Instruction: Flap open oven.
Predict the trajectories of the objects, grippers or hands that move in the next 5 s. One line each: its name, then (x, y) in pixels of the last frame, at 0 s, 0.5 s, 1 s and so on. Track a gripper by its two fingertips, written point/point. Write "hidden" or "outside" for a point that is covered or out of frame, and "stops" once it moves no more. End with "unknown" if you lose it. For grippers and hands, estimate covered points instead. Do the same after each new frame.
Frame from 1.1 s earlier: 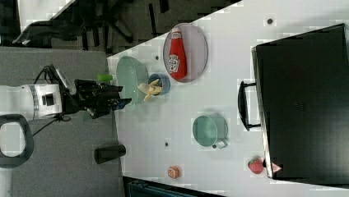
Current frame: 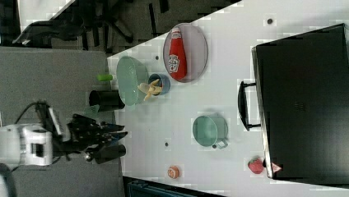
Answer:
blue oven door with black handle: (257, 105) (257, 105) (257, 105) (257, 105) (257, 105) (257, 105) (255, 105) (251, 104) (248, 103) stops
black robot gripper: (124, 127)/(128, 133) (166, 127)/(169, 132) (205, 126)/(209, 131) (221, 120)/(225, 123) (237, 115)/(241, 116) (253, 109)/(256, 109) (249, 108)/(251, 107) (243, 107)/(245, 107) (238, 107)/(240, 107) (229, 106)/(231, 105) (204, 101)/(207, 101)

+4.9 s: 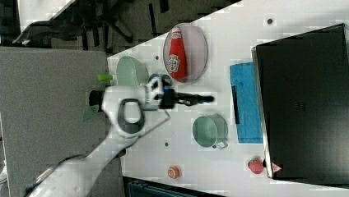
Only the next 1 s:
black robot gripper: (211, 99)/(214, 98) (183, 108)/(186, 110) (155, 116)/(158, 121)

